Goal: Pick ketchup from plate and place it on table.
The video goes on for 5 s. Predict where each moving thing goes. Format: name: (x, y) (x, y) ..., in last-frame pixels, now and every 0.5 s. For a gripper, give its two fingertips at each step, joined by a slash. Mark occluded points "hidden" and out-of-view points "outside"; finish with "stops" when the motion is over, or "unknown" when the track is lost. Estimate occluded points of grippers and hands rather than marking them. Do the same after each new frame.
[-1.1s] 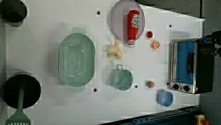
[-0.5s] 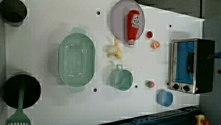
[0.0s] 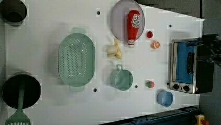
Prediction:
red plush ketchup bottle: (133, 27) (133, 27) (133, 27) (133, 27) (133, 27) (133, 27) (136, 26) (151, 25) (166, 23) (181, 36) (187, 48)
black robot gripper: (186, 45)/(196, 60) (164, 43)/(175, 52) (146, 38)/(157, 43) (134, 37)/(145, 40) (130, 29)/(141, 31) (128, 27)/(139, 29) (130, 28)/(140, 30) (145, 26)/(156, 29) (160, 24)/(172, 28) (173, 36)/(185, 39) (179, 47)/(190, 51)

